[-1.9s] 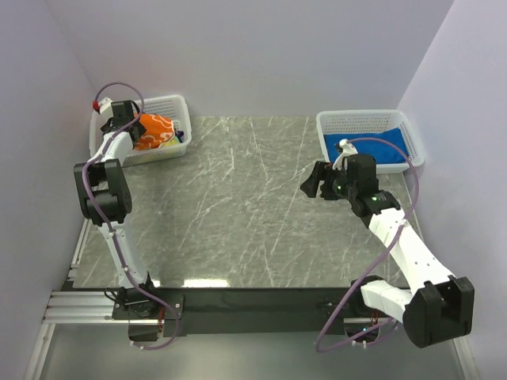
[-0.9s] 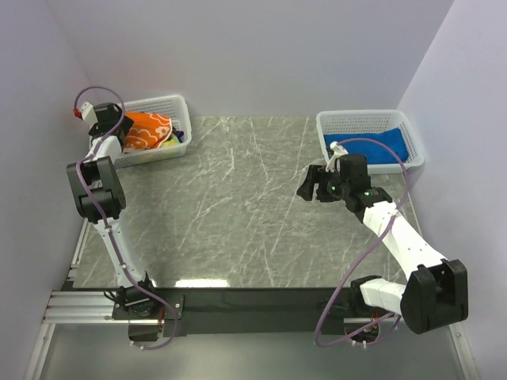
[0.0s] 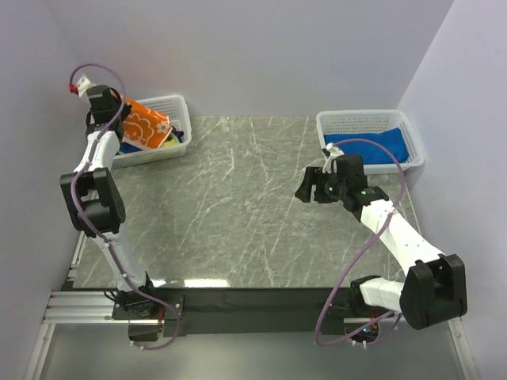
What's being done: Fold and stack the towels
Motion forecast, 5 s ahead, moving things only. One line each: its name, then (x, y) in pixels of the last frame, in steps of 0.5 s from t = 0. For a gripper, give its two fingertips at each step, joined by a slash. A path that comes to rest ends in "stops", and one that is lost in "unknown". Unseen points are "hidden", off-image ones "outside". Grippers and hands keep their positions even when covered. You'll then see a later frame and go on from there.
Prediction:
orange patterned towel: (144, 124) (170, 135) (226, 181) (245, 211) (241, 224) stops
robot's left gripper: (126, 105)/(126, 104) (160, 106)/(160, 106) (211, 117)/(213, 116) (200, 197)/(225, 192) (176, 203)/(199, 195) (180, 216)/(202, 208) (183, 218)/(204, 211) (191, 222)/(203, 217) (195, 219)/(207, 215) (201, 219)/(210, 216) (192, 226)/(205, 222)
robot's right gripper: (295, 194)/(313, 194) (295, 193)/(313, 193) (298, 189)/(317, 187) (273, 219)/(289, 211) (234, 263)/(241, 252) (241, 277)/(247, 267) (242, 272)/(243, 271) stops

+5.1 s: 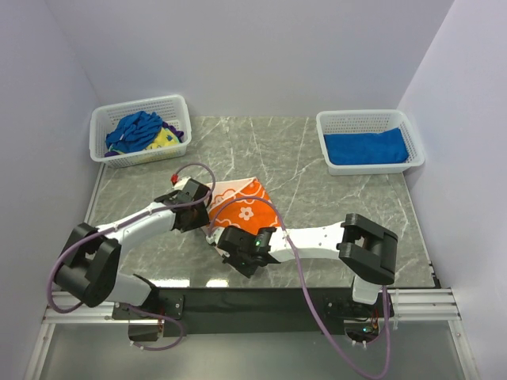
orange patterned towel: (241, 224) (241, 224) (241, 224) (241, 224) (241, 224) (240, 219) (231, 192) (224, 155) (224, 162) (229, 192) (242, 197)
robot's left gripper: (192, 227)/(205, 223) (195, 225)/(206, 221) (204, 218)/(205, 218) (201, 220)/(211, 217) (202, 222)/(208, 220) (202, 221)/(202, 221) (197, 135)/(197, 135) (181, 90)/(181, 90) (162, 100)/(162, 100) (201, 112)/(201, 112) (231, 135)/(231, 135)
robot's right gripper: (244, 270)/(244, 270) (245, 271)/(245, 271) (244, 271)/(244, 271) (244, 271)/(244, 271) (244, 271)/(244, 271) (245, 262)/(245, 262) (270, 176)/(270, 176) (277, 139)/(277, 139) (290, 145)/(290, 145) (287, 140)/(287, 140) (293, 150)/(293, 150)

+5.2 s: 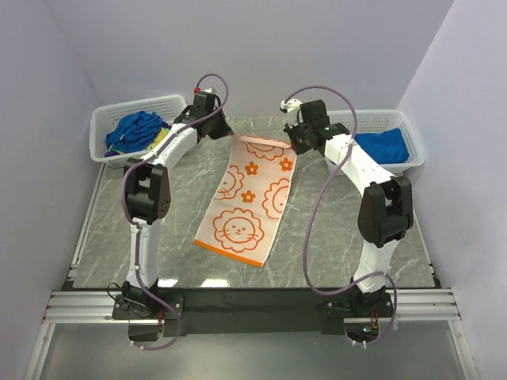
orange patterned towel: (248, 199) (246, 211) (239, 220) (236, 226) (236, 225) (238, 220) (240, 217) (238, 222) stops
robot's left gripper: (232, 133)/(232, 133) (221, 155)/(221, 155) (202, 210)/(202, 210) (199, 227)/(199, 227) (201, 231)/(201, 231) (206, 217)/(206, 217) (203, 205)/(203, 205) (198, 236)/(198, 236) (199, 234)/(199, 234) (197, 225)/(197, 225) (197, 227)/(197, 227)
robot's right gripper: (294, 147)/(294, 147) (285, 180)/(285, 180) (270, 235)/(270, 235) (268, 245)/(268, 245) (267, 253)/(267, 253) (272, 239)/(272, 239) (270, 236)/(270, 236) (268, 254)/(268, 254) (266, 258)/(266, 258) (261, 258)/(261, 258) (255, 268)/(263, 263)

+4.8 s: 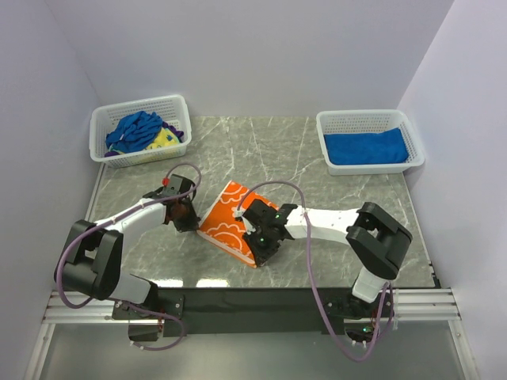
orange patterned towel: (240, 223) (241, 224) (241, 224) (241, 224) (241, 224) (241, 224) (244, 220) (247, 218) (246, 220) (246, 221) (258, 220)
robot's left gripper: (197, 228)/(197, 228) (197, 226)/(197, 226) (194, 220)/(196, 219) (183, 215)/(205, 209) (206, 222)/(221, 220) (211, 222)/(225, 220) (211, 226)/(225, 224) (213, 228)/(223, 226) (211, 227)/(228, 222) (205, 233)/(214, 231) (220, 238)/(223, 237)
robot's right gripper: (257, 265)/(259, 264) (262, 240)/(274, 234) (286, 215)/(298, 214) (284, 215)/(294, 215) (279, 215)/(285, 215) (272, 221)/(275, 221) (285, 209)/(287, 210) (287, 193)/(289, 194) (278, 191)/(285, 192) (267, 232)/(274, 231) (281, 223)/(287, 223)

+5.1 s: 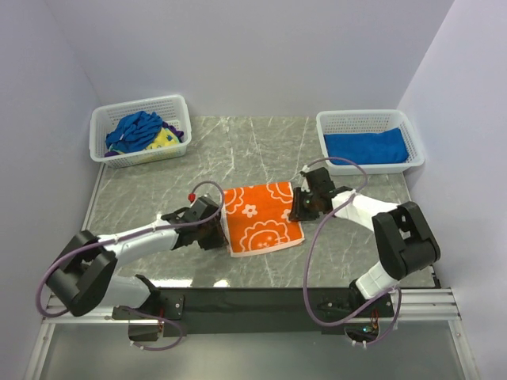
orange patterned towel: (262, 219) (263, 219) (263, 219) (263, 219) (263, 219) (263, 219) (263, 219) (262, 217) (258, 199) (258, 202) (259, 208)
robot's left gripper: (222, 244)/(227, 242) (219, 246)/(230, 241) (224, 257)/(236, 253) (225, 256)/(236, 251) (233, 257)/(241, 253) (231, 254)/(238, 251) (237, 253)/(238, 253) (237, 231)/(237, 231) (212, 156)/(212, 156) (210, 142)/(210, 142) (212, 174)/(212, 174)
robot's right gripper: (289, 219)/(294, 219) (297, 218)/(307, 220) (302, 235)/(310, 239) (302, 236)/(303, 236) (302, 234)/(302, 234) (301, 234)/(301, 234) (301, 234)/(301, 234) (301, 218)/(301, 218) (285, 151)/(285, 151) (278, 136)/(278, 136) (284, 170)/(284, 170)

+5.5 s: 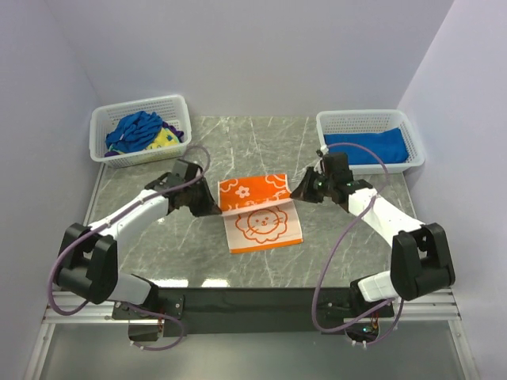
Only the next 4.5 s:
orange patterned towel: (259, 213) (260, 214) (261, 215) (261, 217) (261, 218) (262, 219) (262, 220) (262, 221) stops
robot's left gripper: (221, 212)/(221, 212) (226, 218)/(226, 218) (228, 245)/(228, 245) (228, 243)/(228, 243) (232, 243)/(232, 243) (231, 252)/(231, 252) (231, 252)/(231, 252) (224, 255)/(232, 253) (227, 238)/(237, 235) (228, 252)/(236, 250)
robot's right gripper: (292, 195)/(292, 195) (297, 196)/(297, 196) (299, 226)/(299, 226) (299, 229)/(299, 229) (302, 224)/(302, 224) (302, 237)/(302, 237) (302, 238)/(302, 238) (303, 241)/(308, 242) (296, 230)/(299, 231) (295, 240)/(297, 241)

